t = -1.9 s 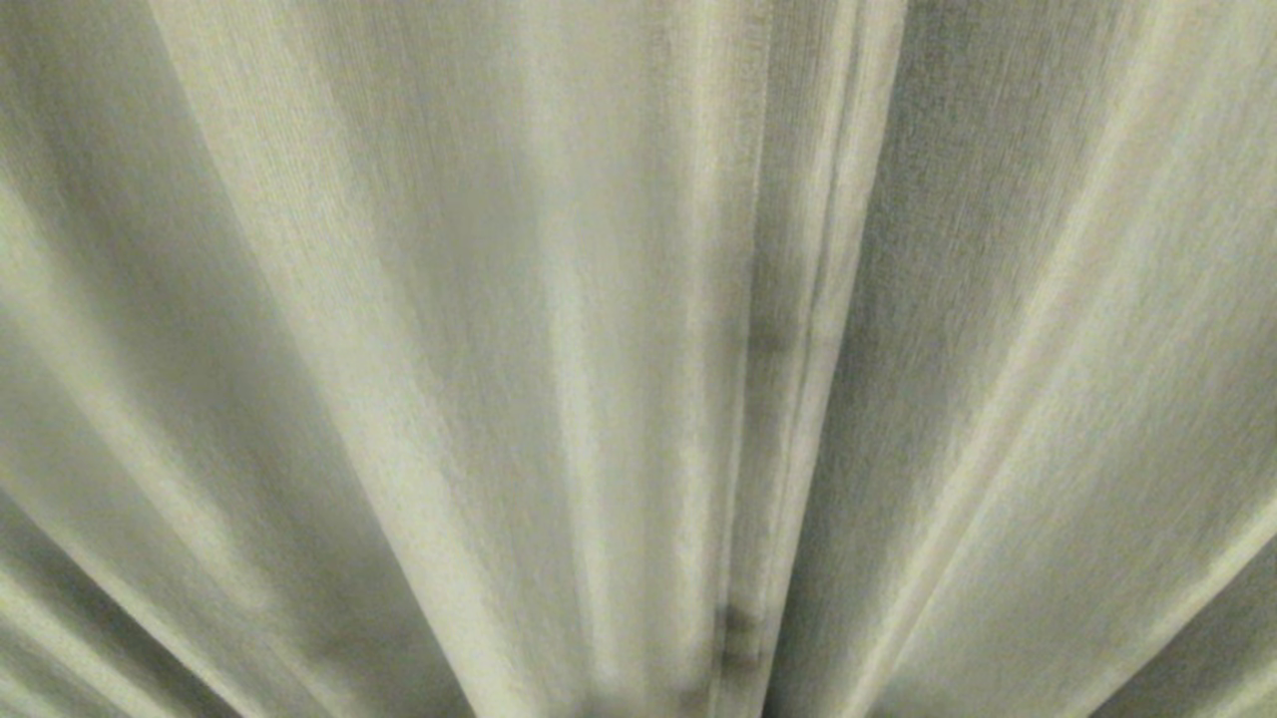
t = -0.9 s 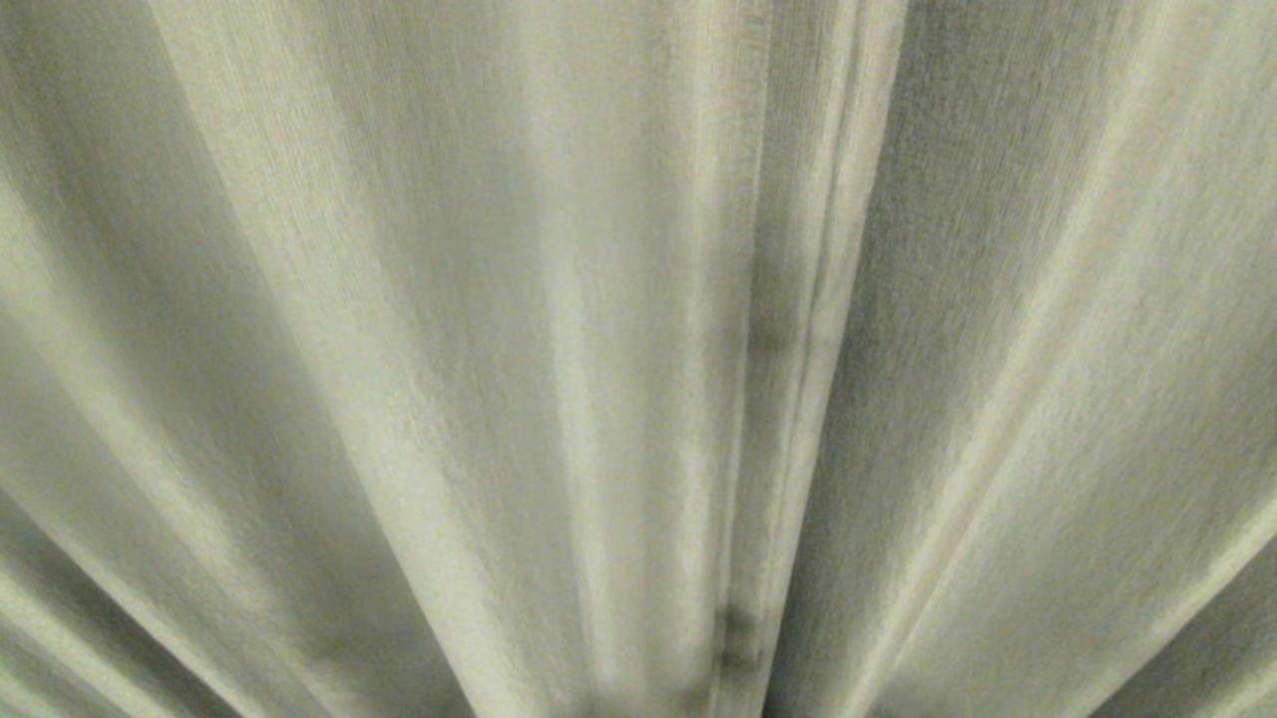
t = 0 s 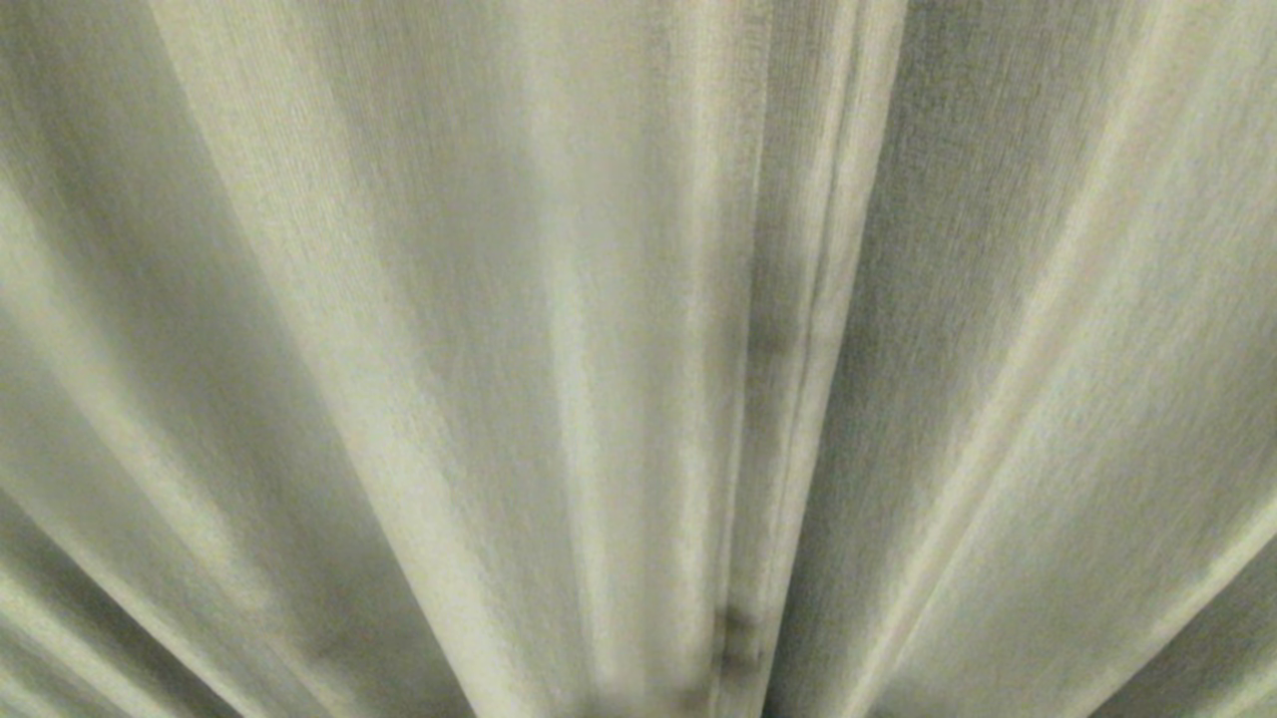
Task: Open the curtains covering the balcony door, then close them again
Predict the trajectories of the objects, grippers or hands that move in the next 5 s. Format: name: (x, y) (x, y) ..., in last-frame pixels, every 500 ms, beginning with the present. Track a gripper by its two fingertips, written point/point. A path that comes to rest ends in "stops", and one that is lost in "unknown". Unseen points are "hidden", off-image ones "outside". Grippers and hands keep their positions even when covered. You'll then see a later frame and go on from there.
left gripper: outside outside outside outside outside outside outside outside (111, 131)/(114, 169) (151, 128)/(162, 147) (87, 125)/(103, 141)

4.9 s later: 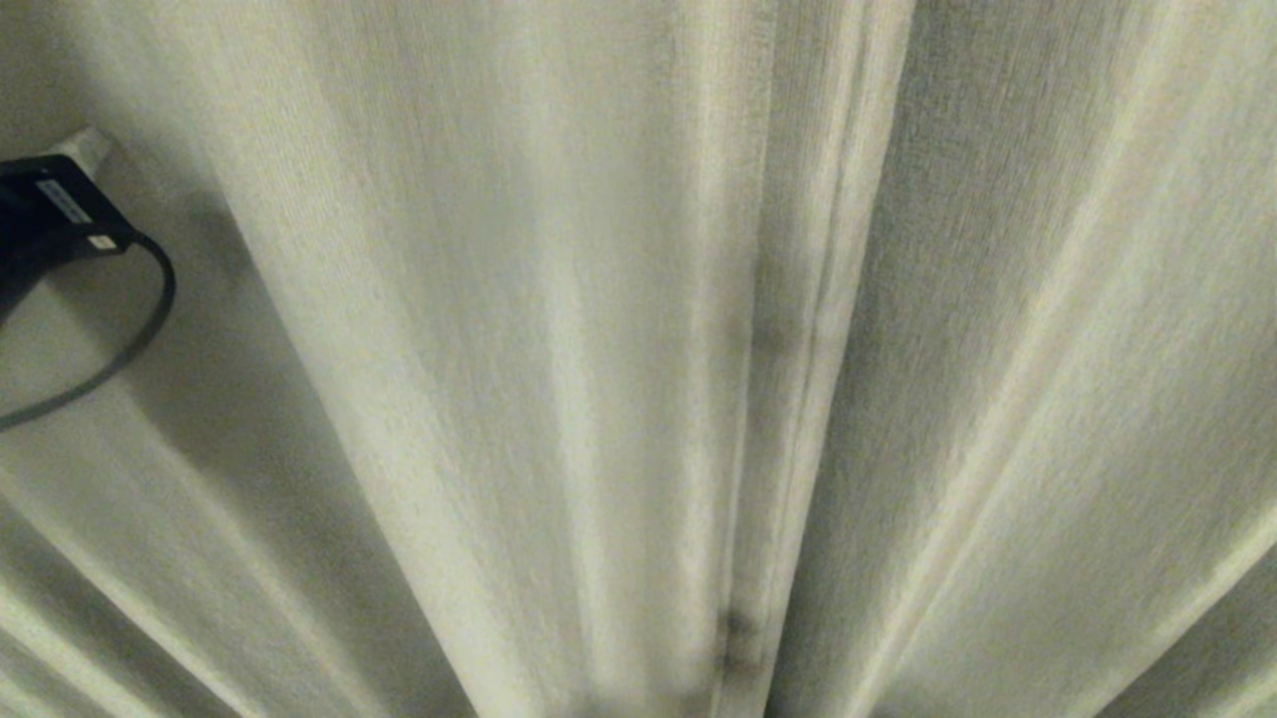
beige blackout curtain panel: (379, 355) (374, 355) (363, 355) (330, 357) (285, 364) (238, 377) (201, 390) (191, 400) (162, 429) (144, 479) (145, 496)
beige blackout curtain panel: (1014, 363) (1010, 363) (1002, 363) (997, 364) (1001, 366) (999, 368) (1016, 377) (1086, 408) (1148, 470) (1171, 555) (1185, 604)
left gripper: (94, 130)/(110, 146) (45, 98)/(59, 114) (16, 80)/(28, 96) outside outside outside outside outside outside outside outside

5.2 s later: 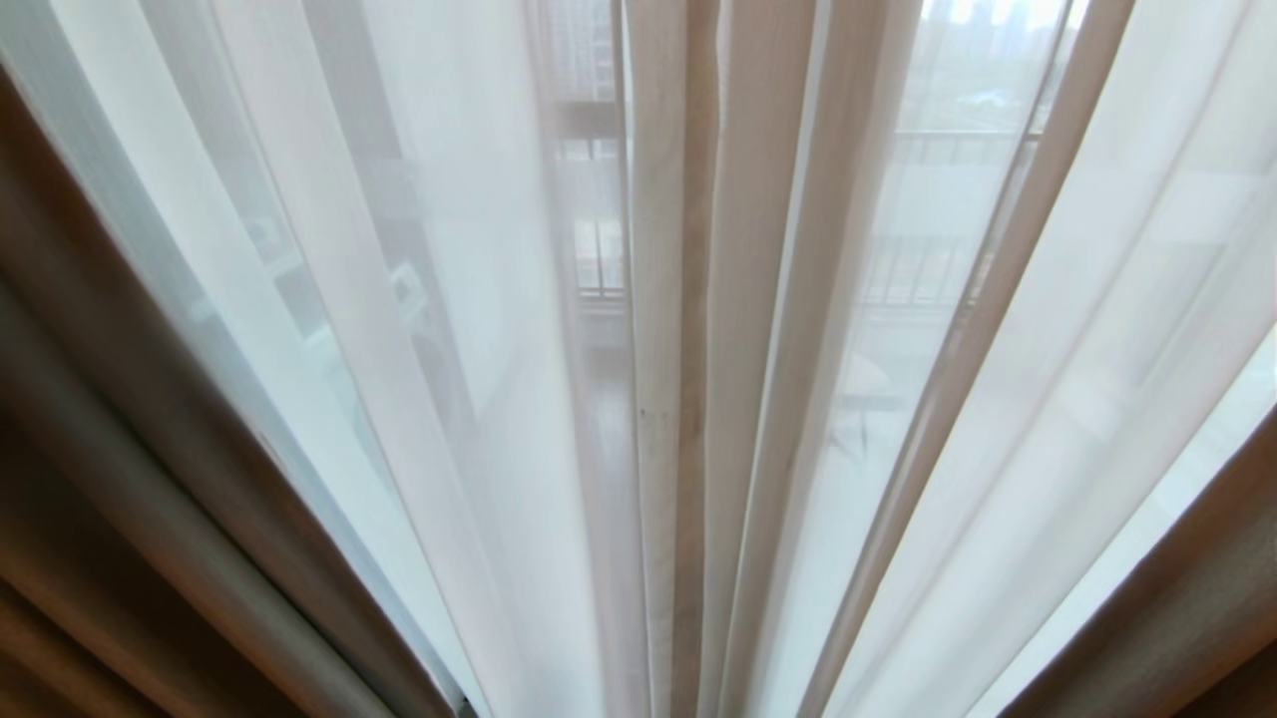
beige blackout curtain panel: (148, 497) (123, 549) (99, 600) (83, 627) (69, 647) (59, 659) (53, 665) (52, 666) (55, 664) (60, 659) (65, 651)
beige blackout curtain panel: (1189, 616) (1206, 646) (1232, 678) (1253, 696) hidden hidden hidden hidden hidden hidden hidden

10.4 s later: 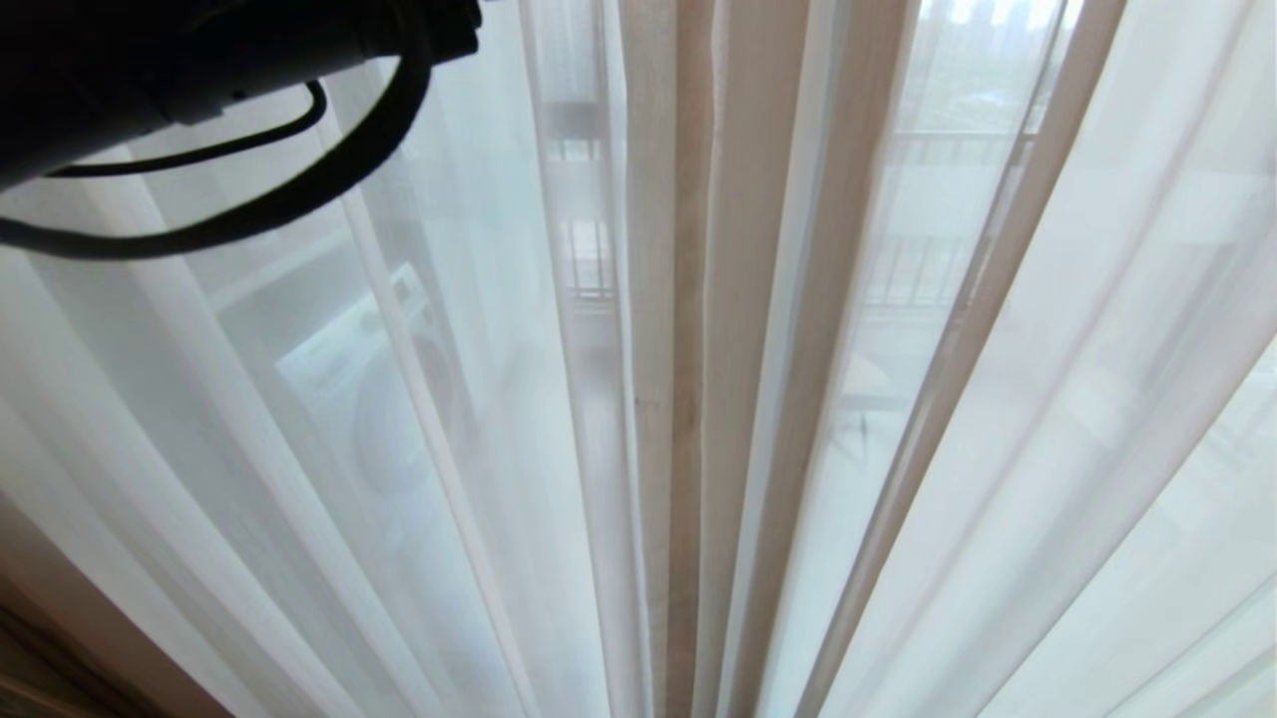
white sheer curtain panel: (371, 343) (370, 343) (368, 343) (366, 343) (362, 343) (354, 344) (342, 347) (312, 354) (272, 362) (246, 364) (241, 361)
white sheer curtain panel: (978, 359) (978, 359) (978, 359) (978, 359) (978, 359) (980, 360) (983, 362) (992, 365) (1005, 367) stops

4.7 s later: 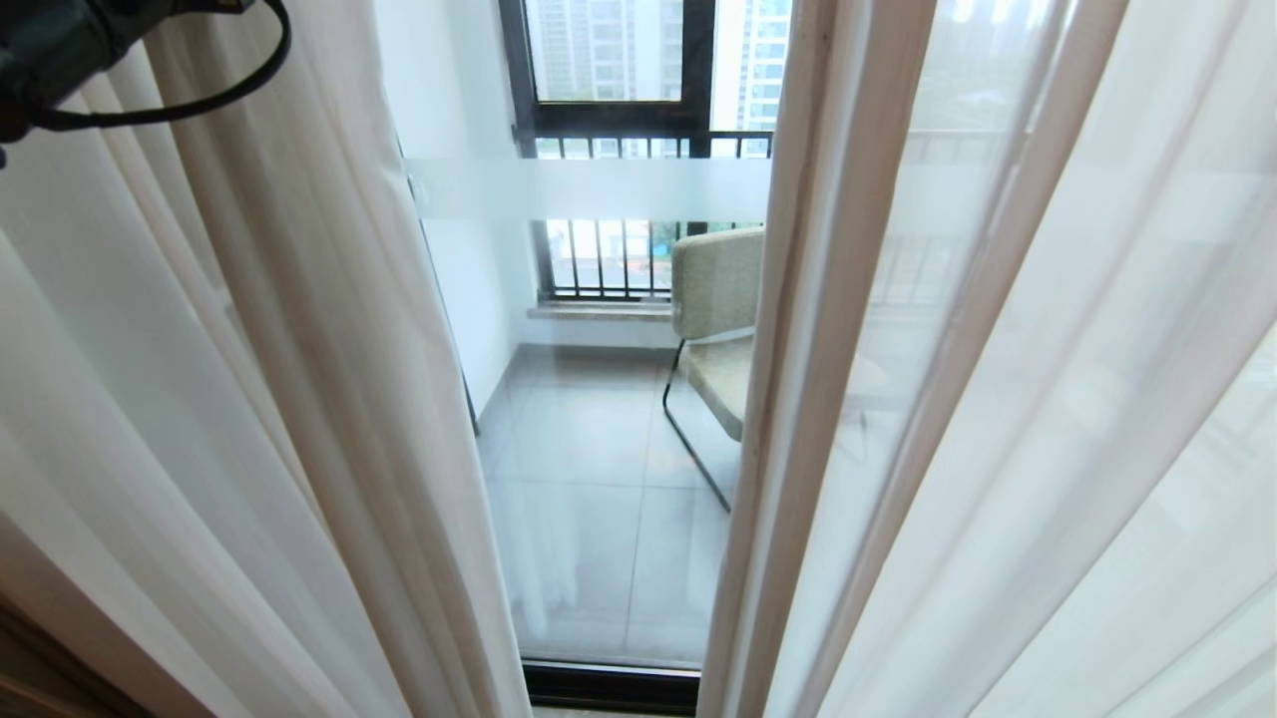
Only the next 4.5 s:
beige blackout curtain panel: (68, 650) (69, 650) (74, 646) (85, 638) (96, 630) (103, 617) (111, 603) (119, 590) (128, 578) (137, 566)
white sheer curtain panel: (241, 361) (244, 362) (257, 365) (262, 359) (267, 353) (274, 346) (281, 340) (284, 334) (280, 329) (277, 325)
white sheer curtain panel: (1012, 369) (1013, 370) (1030, 375) (1075, 401) (1121, 427) (1145, 490) (1169, 552) (1187, 599) (1193, 614) (1199, 629)

